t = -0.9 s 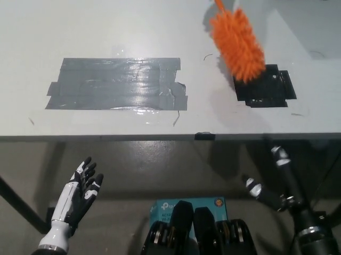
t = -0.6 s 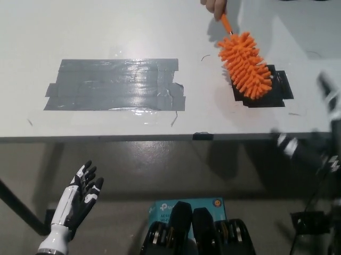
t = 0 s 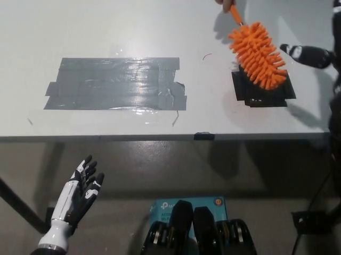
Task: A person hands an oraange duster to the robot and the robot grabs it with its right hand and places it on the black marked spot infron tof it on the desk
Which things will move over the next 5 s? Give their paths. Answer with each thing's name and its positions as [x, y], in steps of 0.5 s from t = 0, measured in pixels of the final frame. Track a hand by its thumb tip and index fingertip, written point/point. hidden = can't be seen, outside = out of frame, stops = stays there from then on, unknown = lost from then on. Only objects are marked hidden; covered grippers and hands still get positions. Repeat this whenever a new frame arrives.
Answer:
orange duster: [256, 52] [266, 41] [266, 50] [280, 45] [276, 40] [293, 26] [283, 55] [271, 79] [270, 85] stops
left robot hand: [102, 174]/[91, 156] [102, 173]/[91, 155] [102, 171]/[90, 152] [101, 169]/[89, 151] [102, 171]/[89, 152] [102, 174]/[89, 155] [102, 170]/[89, 151] [103, 168]/[90, 148] [103, 166]/[92, 146] [102, 161]/[94, 143] [94, 155]/[99, 145]
right robot hand: [281, 47]/[337, 0] [254, 55]/[283, 4] [256, 73]/[275, 34] [277, 67]/[291, 30] [273, 62]/[288, 26] [283, 48]/[308, 10] [278, 76]/[299, 44] [265, 93]/[282, 56] [258, 82]/[281, 36] [271, 51]/[312, 3] [282, 100]/[327, 31]
human hand: [234, 4]/[226, 11] [242, 1]/[234, 4] [245, 4]/[238, 11] [253, 5]/[248, 14] outside outside outside outside outside outside outside

